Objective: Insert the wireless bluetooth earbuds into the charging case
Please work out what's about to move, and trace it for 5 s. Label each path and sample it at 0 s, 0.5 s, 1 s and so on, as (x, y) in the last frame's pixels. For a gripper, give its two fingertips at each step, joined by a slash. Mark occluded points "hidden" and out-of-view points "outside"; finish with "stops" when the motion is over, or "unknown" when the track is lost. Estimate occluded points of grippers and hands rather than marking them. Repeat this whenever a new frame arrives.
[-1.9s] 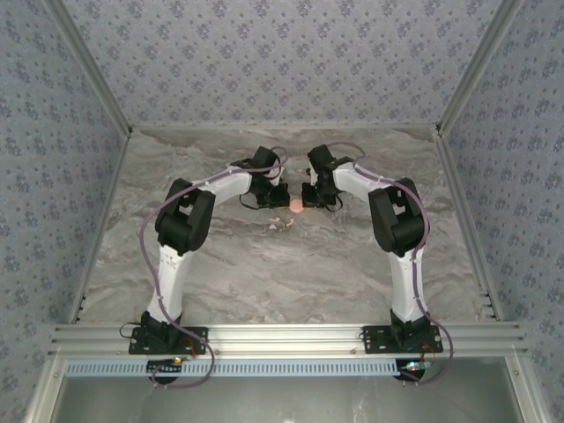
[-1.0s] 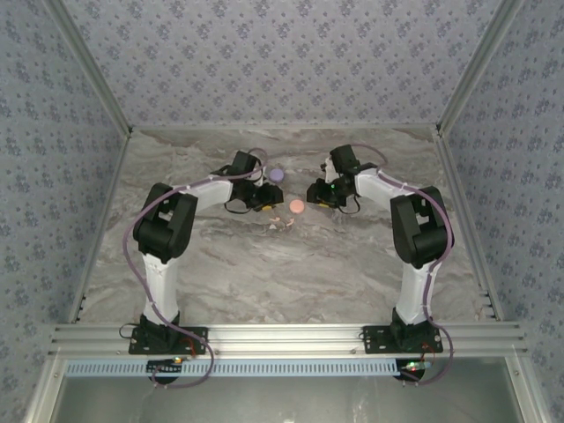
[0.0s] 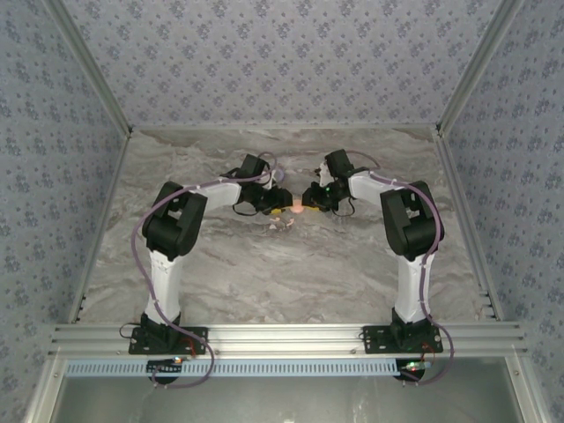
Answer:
pink round charging case: (297, 206) (297, 206) (296, 206) (296, 205) (292, 188) (292, 179) (294, 181) (296, 185) (297, 189) stops
robot's left gripper: (284, 210)/(293, 206) (286, 209)/(294, 205) (290, 208)/(296, 204) (292, 207)/(296, 205) (284, 200)/(287, 198) (289, 179)/(291, 179) (292, 181)/(293, 183) (295, 188)/(297, 189) stops
robot's right gripper: (303, 205)/(308, 207) (302, 205)/(307, 207) (301, 205)/(306, 206) (302, 205)/(306, 207) (321, 190)/(327, 193) (314, 179)/(321, 179) (302, 185)/(308, 182) (298, 186)/(302, 182) stops

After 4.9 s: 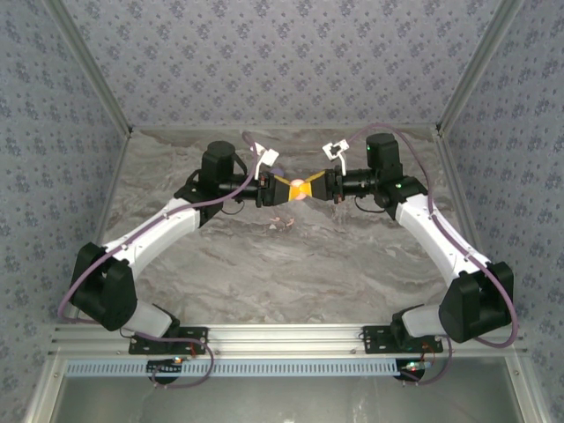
robot's left gripper: (296, 189)/(298, 192) (296, 188)/(299, 192) (296, 187)/(299, 192) (296, 194)/(299, 198) (298, 191)/(300, 194) (298, 190)/(300, 192) (297, 188)/(299, 190) (298, 191)/(299, 196) (300, 196)/(301, 202) (301, 202)/(302, 207) (298, 201)/(299, 206)
robot's right gripper: (302, 187)/(303, 186) (303, 186)/(304, 184) (303, 185)/(304, 183) (304, 180)/(305, 179) (301, 183)/(302, 181) (301, 184)/(302, 182) (303, 185)/(309, 180) (301, 199)/(309, 191) (303, 199)/(312, 191) (306, 195)/(316, 187) (311, 189)/(322, 181)

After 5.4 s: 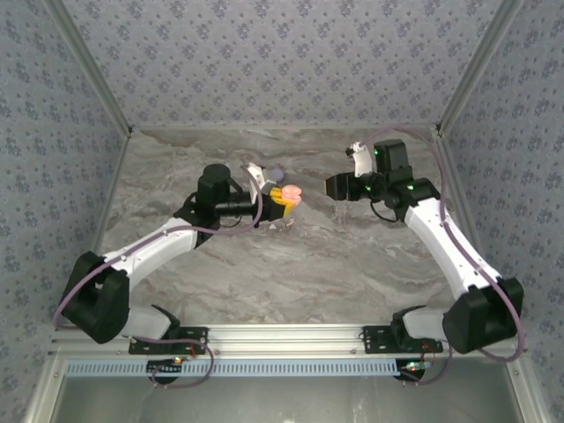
pink round charging case: (291, 196) (283, 197) (279, 203) (279, 204) stops
pink earbud: (290, 223) (290, 223) (290, 223) (290, 223) (293, 224) (300, 226) (303, 226) stops
robot's left gripper: (291, 199)/(293, 204) (283, 202)/(285, 207) (280, 207)/(282, 211) (279, 208)/(282, 213) stops
robot's right gripper: (326, 185)/(339, 183) (309, 213)/(321, 215) (294, 216)/(304, 218) (290, 217)/(299, 219) (292, 218)/(298, 219) (300, 222)/(308, 221) stops

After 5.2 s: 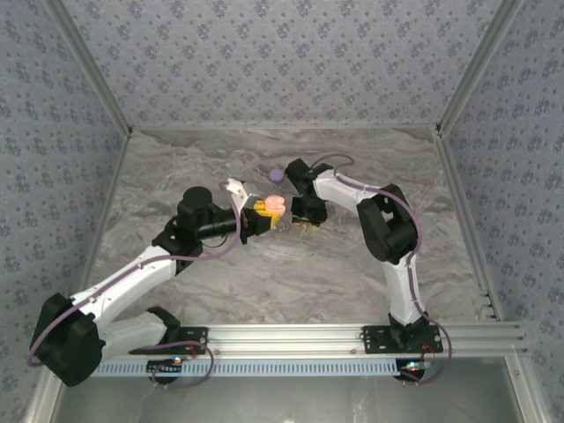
pink round charging case: (275, 206) (275, 206) (275, 206) (272, 207) (271, 209) (273, 212) (276, 211) (278, 210) (282, 205) (287, 199) (290, 195)
robot's left gripper: (275, 210)/(278, 214) (275, 210)/(278, 214) (275, 210)/(278, 214) (273, 210)/(276, 214) (270, 214)/(273, 217) (274, 217)/(277, 219) (276, 217)/(279, 218) (278, 214)/(281, 216) (284, 211)/(286, 214) (291, 205)/(294, 208) (293, 198)/(296, 201)
robot's right gripper: (300, 223)/(309, 225) (302, 224)/(309, 225) (304, 224)/(309, 225) (305, 224)/(309, 224) (312, 218)/(316, 218) (310, 204)/(315, 204) (309, 192)/(314, 192) (304, 181)/(309, 181) (295, 180)/(300, 178) (288, 184)/(293, 182) (287, 184)/(292, 182)

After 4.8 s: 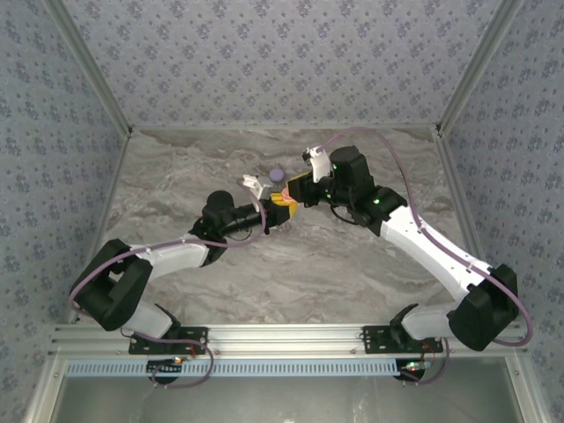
pink round charging case: (290, 196) (290, 195) (290, 194) (290, 193) (291, 196) (291, 197) (291, 206) (284, 212) (278, 212) stops
robot's left gripper: (293, 200)/(296, 204) (293, 198)/(296, 202) (293, 197)/(296, 200) (294, 198)/(296, 201) (293, 201)/(296, 204) (293, 202)/(296, 205) (294, 206)/(297, 209) (282, 217)/(285, 219) (277, 216)/(281, 218) stops
robot's right gripper: (287, 184)/(292, 182) (287, 184)/(292, 182) (287, 185)/(293, 182) (287, 188)/(292, 185) (290, 189)/(295, 187) (292, 192)/(297, 189) (297, 189)/(302, 187) (310, 208)/(314, 207) (311, 233)/(316, 232) (308, 230)/(319, 229) (306, 230)/(316, 228)

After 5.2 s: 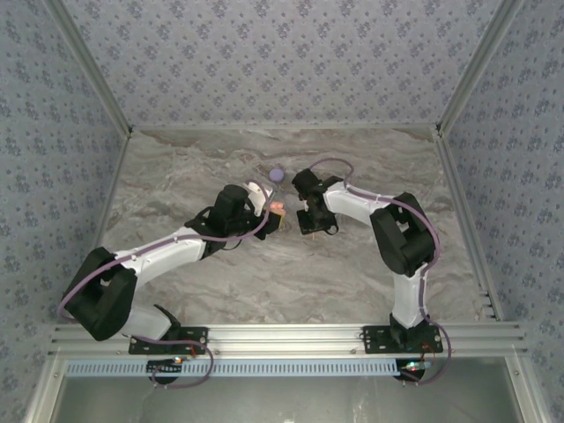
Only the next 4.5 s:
pink round charging case: (277, 211) (277, 211) (277, 211) (278, 214) (286, 217) (294, 215) (297, 212) (298, 208) (299, 203) (298, 201)
robot's left gripper: (276, 215)/(280, 217) (276, 215)/(280, 217) (276, 216)/(280, 219) (277, 218)/(281, 220) (287, 220)/(290, 222) (295, 218)/(298, 221) (298, 217)/(300, 220) (301, 208)/(302, 211) stops
robot's right gripper: (308, 231)/(317, 229) (307, 231)/(315, 230) (311, 230)/(315, 230) (314, 220)/(318, 219) (314, 194)/(319, 193) (310, 187)/(315, 185) (302, 188)/(307, 185) (297, 191)/(302, 187) stops

